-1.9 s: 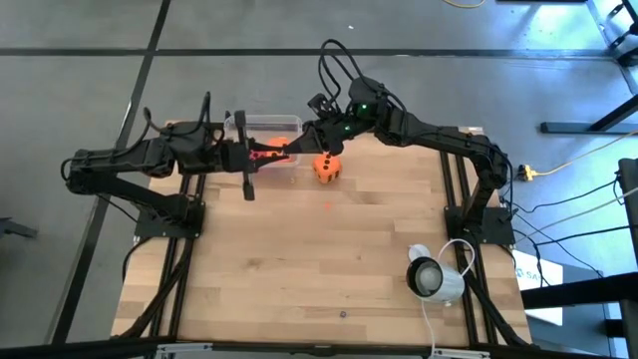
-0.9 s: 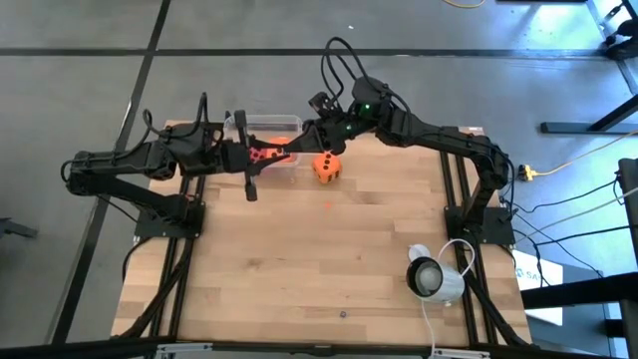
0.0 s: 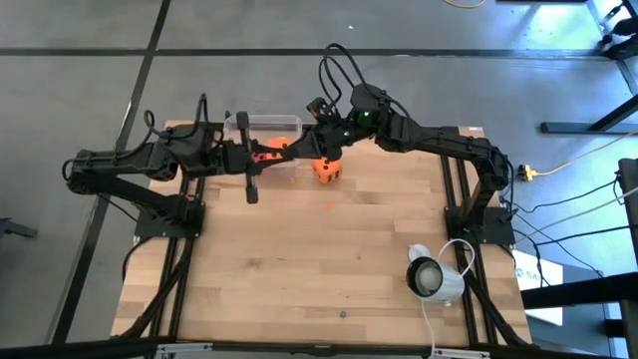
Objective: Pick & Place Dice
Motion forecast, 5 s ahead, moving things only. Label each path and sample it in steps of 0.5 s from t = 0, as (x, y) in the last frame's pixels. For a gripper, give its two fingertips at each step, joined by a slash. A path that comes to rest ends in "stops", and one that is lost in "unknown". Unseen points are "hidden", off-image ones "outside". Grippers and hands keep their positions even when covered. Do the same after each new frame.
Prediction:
robot's left gripper: (306, 161)/(306, 161) (305, 160)/(305, 160) (288, 142)/(288, 142) (273, 127)/(273, 127) (252, 133)/(252, 133) (250, 141)/(250, 141) (245, 141)/(249, 144) (253, 138)/(259, 144) (313, 147)/(313, 161) (328, 160)/(325, 178) (328, 157)/(323, 173)
robot's right gripper: (282, 155)/(280, 154) (282, 154)/(278, 152) (285, 139)/(283, 137) (318, 115)/(319, 112) (351, 155)/(356, 147) (361, 186)/(368, 176) (352, 201)/(358, 190) (351, 202)/(357, 192) (355, 201)/(362, 191) (371, 199)/(377, 189) (372, 203)/(379, 194)

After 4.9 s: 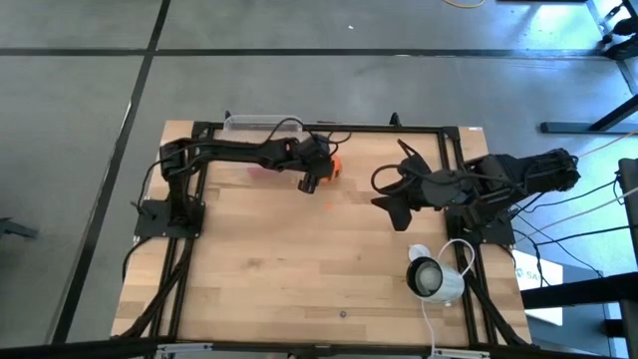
large orange die: (327, 168) (328, 169) (329, 170) (335, 177) (343, 188) (345, 190) (345, 190) (345, 190) hidden hidden hidden
robot's left gripper: (329, 156)/(324, 173) (324, 166)/(319, 182) (320, 178)/(317, 186) (320, 191)/(319, 194) (319, 196)/(319, 196) (341, 197)/(340, 199) (346, 192)/(344, 204) (319, 169)/(323, 183) (274, 153)/(280, 167) (262, 157)/(268, 170) (259, 157)/(265, 171)
robot's right gripper: (372, 202)/(379, 192) (372, 204)/(379, 194) (372, 204)/(379, 195) (373, 208)/(380, 198) (374, 209)/(380, 198) (374, 209)/(379, 198) (374, 212)/(380, 201) (374, 188)/(382, 175) (345, 203)/(351, 182) (339, 203)/(343, 180) (338, 203)/(341, 181)

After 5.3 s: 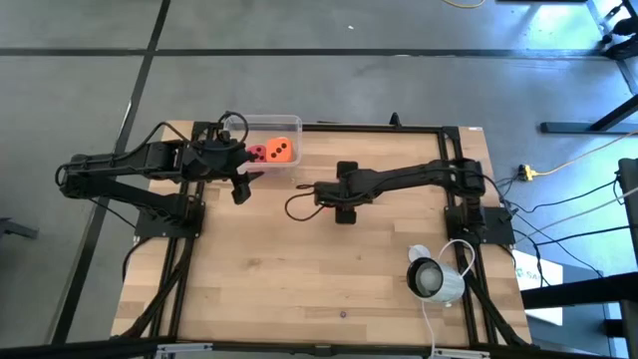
large orange die: hidden hidden hidden hidden (333, 211) (314, 221) (296, 231) (284, 230) (281, 232) (280, 228) (279, 223)
robot's left gripper: (258, 158)/(263, 172) (257, 159)/(263, 173) (257, 159)/(262, 173) (253, 159)/(258, 174) (250, 160)/(255, 175) (259, 170)/(261, 186) (253, 189)/(254, 205) (256, 202)/(256, 218) (266, 222)/(261, 239) (273, 216)/(267, 240) (270, 207)/(266, 231)
robot's right gripper: (341, 202)/(343, 180) (342, 197)/(344, 180) (341, 197)/(344, 184) (337, 204)/(342, 193) (332, 208)/(340, 198) (315, 204)/(322, 196) (294, 229)/(300, 221) (282, 227)/(287, 221) (279, 229)/(283, 223) (280, 226)/(283, 221) (279, 216)/(281, 211)

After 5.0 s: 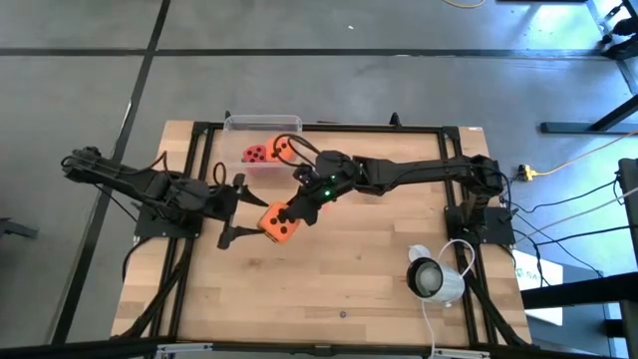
large orange die: (279, 222) (280, 230) (281, 227) (282, 220) (283, 215) (283, 211) (287, 206) (280, 185) (261, 150) (248, 138) (249, 141)
robot's left gripper: (270, 207)/(265, 232) (280, 218)/(274, 242) (282, 216)/(278, 239) (282, 209)/(281, 230) (280, 212)/(281, 217) (278, 211)/(278, 217) (275, 209)/(275, 210) (268, 192)/(268, 192) (247, 157)/(248, 157) (240, 143)/(240, 143) (243, 144)/(243, 144)
robot's right gripper: (279, 217)/(281, 211) (278, 218)/(279, 212) (278, 214)/(280, 209) (277, 207)/(281, 202) (276, 203)/(279, 199) (269, 199)/(272, 194) (268, 195)/(273, 187) (287, 171)/(293, 162) (308, 167)/(310, 156) (309, 178)/(311, 165) (321, 185)/(325, 172)

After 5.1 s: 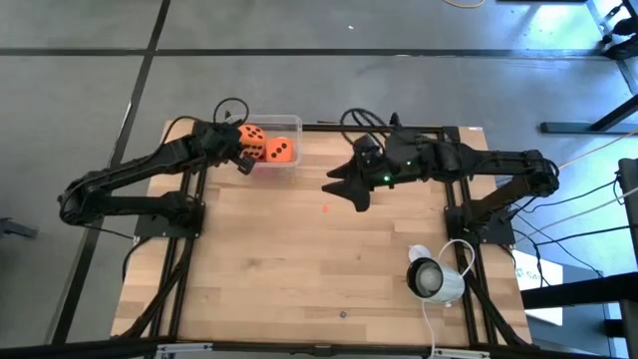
robot's left gripper: (243, 144)/(243, 144) (245, 144)/(247, 145) (241, 133)/(249, 140) (252, 139)/(256, 146) (245, 146)/(246, 154) stops
robot's right gripper: (322, 188)/(326, 175) (325, 189)/(335, 177) (325, 191)/(338, 180) (319, 204)/(333, 192) (319, 211)/(330, 201) (321, 215)/(331, 207) (319, 208)/(328, 201) (319, 211)/(328, 204) stops

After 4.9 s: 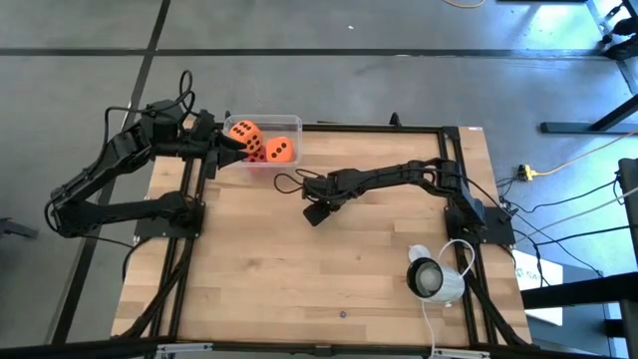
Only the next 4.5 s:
robot's left gripper: (247, 146)/(249, 153) (248, 146)/(249, 153) (248, 146)/(249, 153) (248, 146)/(249, 153) (252, 152)/(250, 162) (281, 167)/(278, 184) (303, 179)/(299, 199) (305, 175)/(303, 196) (304, 181)/(304, 183) (304, 184)/(304, 186)
robot's right gripper: (322, 213)/(328, 209) (322, 212)/(326, 209) (322, 212)/(325, 210) (322, 220)/(324, 218) (313, 219)/(315, 217) (301, 198)/(302, 196) (293, 186)/(294, 184) (293, 185)/(293, 183) stops

